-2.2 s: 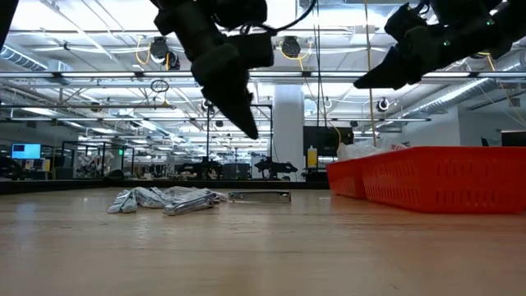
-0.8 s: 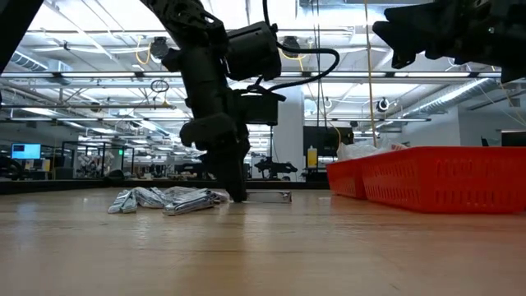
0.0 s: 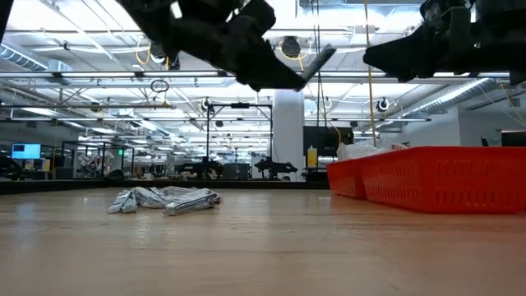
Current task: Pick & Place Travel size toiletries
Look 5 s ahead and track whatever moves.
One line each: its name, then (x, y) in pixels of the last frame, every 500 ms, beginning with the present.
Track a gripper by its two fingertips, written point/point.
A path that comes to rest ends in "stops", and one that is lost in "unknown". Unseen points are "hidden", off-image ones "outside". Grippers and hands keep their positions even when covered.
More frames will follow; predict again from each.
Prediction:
silver nail clipper: (316, 67) (336, 52) (336, 57) (336, 62) (344, 73) (384, 103) (424, 134) hidden hidden hidden hidden
robot's left gripper: (303, 83)/(303, 83) (327, 67)/(327, 67) (331, 74)/(331, 74) (330, 79)/(330, 79) (309, 88)/(316, 85) (253, 121)/(261, 125) (245, 152)/(253, 159) (237, 157)/(242, 166) (200, 181)/(199, 185) (180, 186)/(173, 188) (180, 198)/(175, 202)
robot's right gripper: (367, 51)/(363, 56) (356, 47)/(353, 55) (343, 42)/(339, 50) (337, 50)/(336, 52) (333, 57)/(332, 59) (392, 82)/(389, 86) (425, 119)/(421, 126) (415, 98)/(401, 114) (389, 57)/(371, 70) (390, 87)/(374, 98) (384, 88)/(369, 98)

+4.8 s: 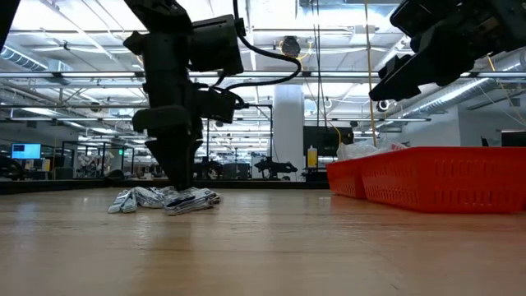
silver nail clipper: (179, 193) (179, 193) (193, 176) (273, 98) (302, 38) (339, 48) (344, 57) (342, 64) (341, 72) (369, 75) (441, 141)
robot's left gripper: (188, 187)/(183, 190) (176, 201)/(172, 205) (182, 178)/(181, 179) (276, 106)/(276, 106) (303, 44)/(303, 43) (338, 52)/(339, 51) (344, 59)/(344, 58) (342, 67)/(343, 66) (332, 78)/(334, 76) (261, 101)/(269, 105) (219, 152)/(227, 158)
robot's right gripper: (384, 87)/(369, 98) (384, 88)/(369, 98) (385, 86)/(370, 96) (381, 87)/(370, 96) (348, 63)/(347, 69) (357, 39)/(353, 48) (345, 38)/(342, 48) (336, 46)/(336, 49) (335, 56)/(335, 57) (354, 45)/(352, 48) (417, 136)/(415, 138)

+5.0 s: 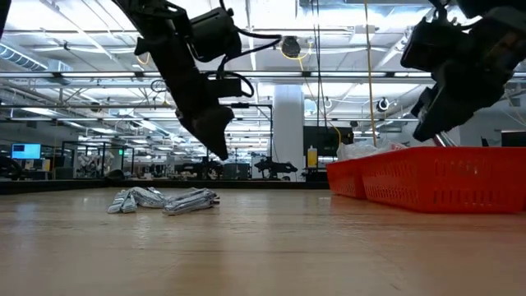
silver nail clipper: (441, 141) (430, 148) hidden hidden hidden hidden hidden hidden hidden hidden hidden
silver nail clipper: (198, 197) (198, 197) (198, 197) (198, 197) (206, 194) (214, 191) (219, 189) (219, 189) (207, 191) (201, 192) (258, 132)
silver nail clipper: (190, 204) (190, 204) (190, 204) (190, 204) (195, 204) (200, 204) stops
robot's left gripper: (219, 152)/(227, 158) (226, 148)/(235, 153) (228, 147)/(236, 152) (209, 169)/(209, 168) (192, 191)/(194, 187) (188, 200)/(198, 198) (167, 193)/(181, 196) (209, 162)/(226, 156) (190, 199)/(208, 201) (168, 201)/(177, 204) (227, 156)/(228, 157)
robot's right gripper: (417, 136)/(415, 138) (423, 140)/(418, 146) (394, 134)/(390, 139) (351, 73)/(347, 75) (351, 87)/(348, 88) (349, 79)/(347, 81) (349, 78)/(347, 80) (349, 78)/(347, 80) (349, 78)/(347, 80) (349, 78)/(347, 80) (348, 85)/(348, 86)

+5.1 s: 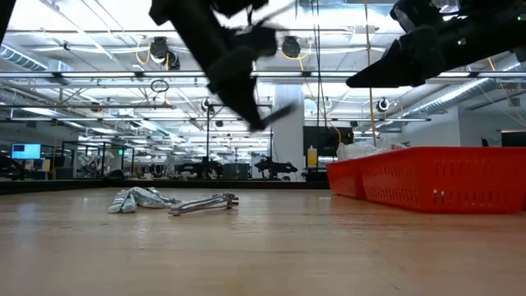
silver nail clipper: (273, 118) (315, 76) (315, 77) (311, 81) (319, 87) (413, 104) (454, 143) hidden hidden hidden hidden
robot's left gripper: (259, 133)/(259, 133) (310, 91)/(310, 91) (310, 90)/(310, 90) (308, 94)/(308, 93) (301, 100)/(307, 92) (266, 122)/(278, 125) (270, 126)/(281, 129) (267, 132)/(278, 135) (197, 161)/(201, 161) (157, 161)/(175, 156) (144, 194)/(176, 197)
robot's right gripper: (347, 84)/(347, 86) (338, 82)/(339, 86) (314, 75)/(315, 83) (316, 74)/(316, 75) (323, 76)/(323, 78) (403, 86)/(400, 90) (449, 135)/(445, 141) (423, 102)/(408, 120) (364, 50)/(351, 58) (359, 74)/(350, 78) (355, 59)/(347, 66)

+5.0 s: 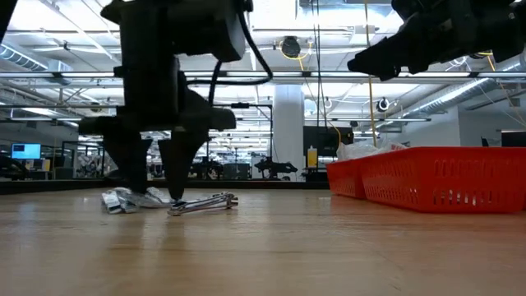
silver nail clipper: (165, 197) (220, 201) (186, 197) (166, 196) (171, 196) (171, 197) (194, 169) (223, 134) (270, 85) (316, 39) (328, 40)
robot's left gripper: (144, 194)/(176, 197) (198, 196)/(223, 197) (167, 192)/(179, 199) (166, 167)/(195, 170) (159, 193)/(191, 194) (152, 201)/(183, 202) (165, 201)/(170, 202) (197, 185)/(201, 186) (270, 84)/(273, 84) (314, 42)/(316, 40) (328, 46)/(330, 44)
robot's right gripper: (355, 59)/(347, 66) (355, 59)/(347, 66) (355, 59)/(347, 67) (355, 59)/(348, 67) (355, 59)/(348, 68) (359, 57)/(350, 67) (360, 60)/(351, 69) (360, 57)/(351, 67) (351, 46)/(346, 56) (345, 36)/(337, 49) (341, 12)/(327, 37)

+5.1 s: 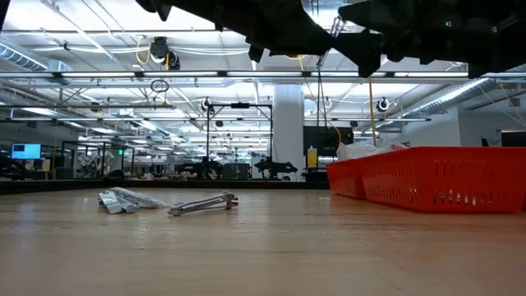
silver nail clipper: (330, 40) (358, 58) (385, 75) (413, 93) (440, 133) hidden hidden hidden hidden hidden hidden
silver nail clipper: (203, 204) (203, 204) (203, 204) (203, 204) (203, 204) (203, 204) (203, 204) (203, 204) (202, 204) (204, 202) (226, 198)
robot's left gripper: (328, 45)/(331, 43) (329, 44)/(332, 41) (320, 59)/(328, 50) (300, 88)/(318, 75) (295, 96)/(312, 85) (296, 96)/(313, 85) (283, 113)/(296, 91) (209, 163)/(232, 151) (183, 220)/(209, 217) (166, 225)/(176, 226) (210, 203)/(211, 204)
robot's right gripper: (338, 15)/(325, 39) (331, 30)/(326, 38) (331, 37)/(329, 40) (399, 74)/(395, 79) (430, 132)/(425, 136) (423, 137)/(415, 146) (387, 82)/(374, 95) (383, 72)/(369, 82) (382, 70)/(369, 81) (382, 72)/(370, 82) (380, 74)/(369, 83)

